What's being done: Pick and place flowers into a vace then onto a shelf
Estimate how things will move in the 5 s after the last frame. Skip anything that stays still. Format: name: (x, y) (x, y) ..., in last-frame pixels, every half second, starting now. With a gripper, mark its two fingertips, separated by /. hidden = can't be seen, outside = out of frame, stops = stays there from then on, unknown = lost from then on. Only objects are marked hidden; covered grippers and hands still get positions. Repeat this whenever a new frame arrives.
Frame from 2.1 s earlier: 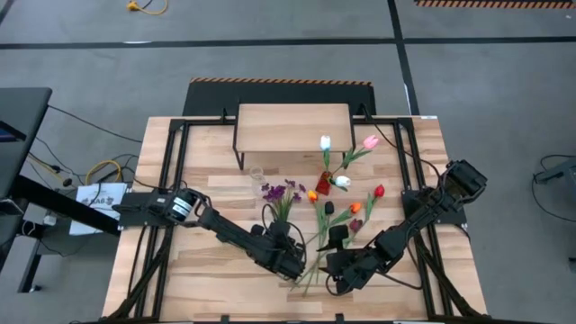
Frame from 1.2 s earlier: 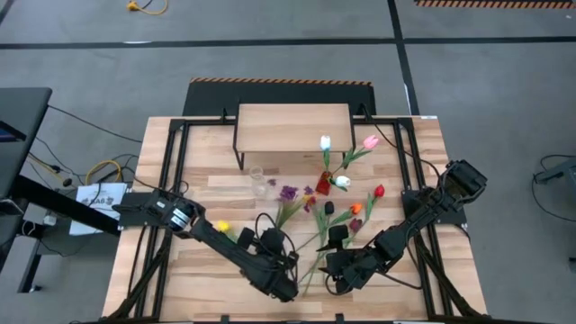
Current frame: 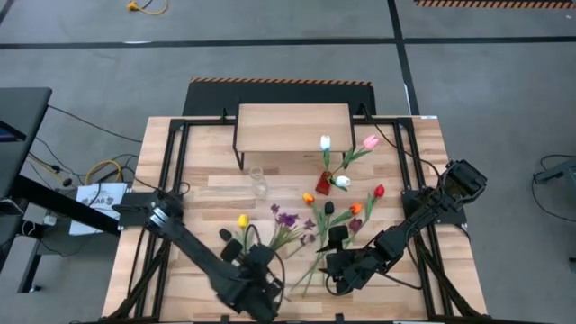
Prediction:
purple flower bunch: (284, 234) (275, 219) (234, 166) (275, 234) (280, 222) (256, 228) (241, 232) (243, 231) (246, 229) (252, 227) (262, 225)
robot's left gripper: (259, 259)/(259, 259) (247, 234)/(247, 234) (215, 187)/(215, 187) (246, 239)/(246, 239) (259, 224)/(259, 224) (235, 220)/(235, 220) (238, 223)/(238, 223) (239, 222)/(239, 223) (243, 224)/(243, 224) (250, 222)/(250, 222) (258, 220)/(258, 221)
robot's right gripper: (319, 269)/(317, 252) (310, 275)/(308, 258) (291, 251)/(291, 233) (289, 228)/(289, 209) (291, 244)/(289, 225) (279, 228)/(280, 208) (253, 232)/(253, 213) (248, 233)/(248, 212) stops

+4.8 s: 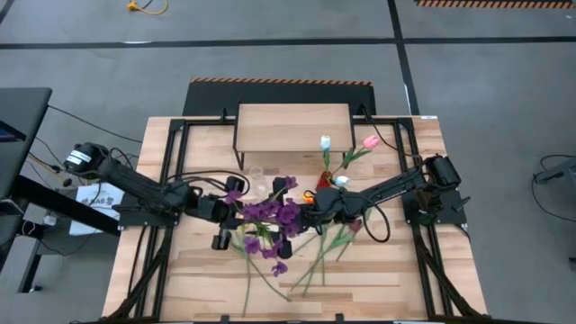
purple flower bunch: (262, 225) (262, 224) (265, 220) (267, 216) (299, 198) (333, 160) (351, 153) (369, 147) (359, 146) (349, 146) (341, 146)
robot's left gripper: (258, 220)/(258, 221) (258, 221)/(258, 221) (260, 217)/(260, 220) (258, 210)/(256, 226) (246, 211)/(243, 229) (247, 208)/(244, 225) stops
robot's right gripper: (246, 231)/(245, 210) (246, 228)/(245, 213) (245, 218)/(245, 218) (247, 215)/(247, 215) (276, 199)/(276, 199) (312, 164)/(312, 164) (336, 151)/(336, 151) (338, 145)/(338, 145) (334, 150)/(334, 150) (331, 151)/(331, 151) (324, 152)/(324, 152)

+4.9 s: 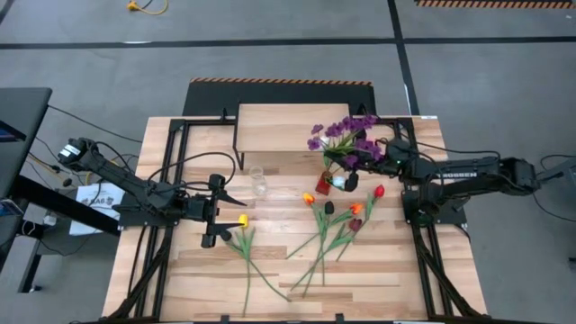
purple flower bunch: (341, 146) (340, 145) (338, 146) (337, 150) (334, 155) (329, 159) (325, 160) stops
robot's right gripper: (325, 152)/(325, 152) (325, 150)/(325, 150) (325, 149)/(325, 148) (325, 150)/(325, 148) (322, 159)/(324, 151) (323, 172)/(326, 159) (328, 174)/(330, 160) (335, 174)/(338, 160) (339, 178)/(340, 162) (345, 186)/(344, 169) (358, 212)/(356, 196)

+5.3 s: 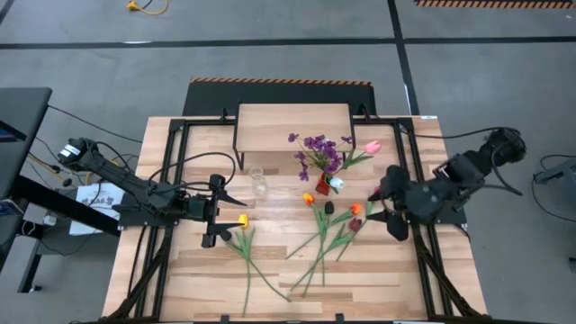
red tulip: (364, 218) (364, 218) (364, 218) (364, 218) (364, 218) (364, 218) (367, 219) (376, 220) (355, 226) (325, 233) (296, 227)
robot's right gripper: (367, 217)/(368, 201) (372, 223)/(378, 210) (373, 205)/(385, 202) (369, 206)/(382, 206) (368, 206)/(382, 207) (365, 205)/(378, 206) (367, 207)/(374, 207) (376, 206)/(377, 206) (368, 217)/(369, 217) (325, 249)/(325, 249) (288, 223)/(288, 223)

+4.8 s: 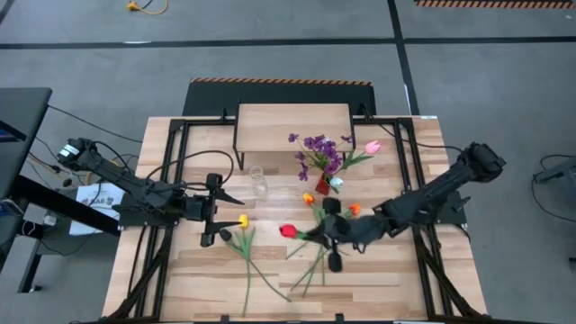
red tulip: (308, 238) (285, 222) (276, 219) (276, 214) (276, 213) (276, 212) (262, 196) (251, 178) (243, 159) stops
robot's left gripper: (245, 205)/(243, 223) (250, 194)/(249, 211) (257, 196)/(255, 213) (267, 195)/(264, 211) (279, 199)/(276, 215) (278, 204)/(276, 210) (269, 206)/(269, 207) (251, 169)/(251, 169) (241, 150)/(241, 150) (240, 144)/(240, 144) (240, 143)/(241, 145)
robot's right gripper: (301, 236)/(301, 236) (276, 221)/(276, 220) (271, 218)/(271, 218) (271, 214)/(271, 213) (271, 215)/(271, 214) (271, 215)/(271, 213) (273, 222)/(273, 211) (274, 231)/(273, 212) stops

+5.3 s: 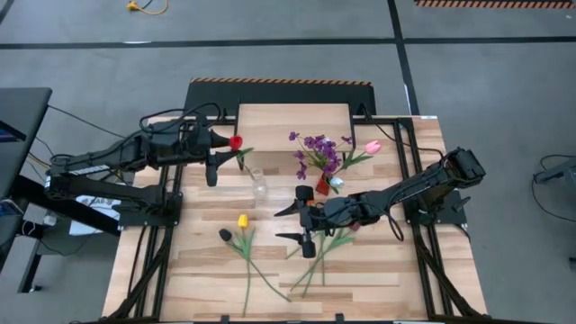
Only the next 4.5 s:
maroon tulip: (329, 250) (329, 250) (329, 250) (329, 250) (329, 250) (329, 250) (329, 250) (330, 248) (336, 244) (336, 238)
robot's left gripper: (239, 142)/(241, 150) (234, 148)/(237, 161) (226, 157)/(227, 171) (210, 194)/(199, 210) (234, 221)/(223, 237) (242, 231)/(232, 246) (238, 238)/(226, 253) (238, 239)/(226, 254) (238, 238)/(226, 253) (246, 221)/(239, 237)
robot's right gripper: (276, 235)/(275, 217) (277, 235)/(276, 217) (283, 236)/(282, 219) (296, 245)/(296, 229) (334, 242)/(336, 227) (341, 244)/(341, 231) (343, 247)/(343, 239) (344, 238)/(344, 238) (357, 235)/(357, 235) (344, 240)/(344, 240)

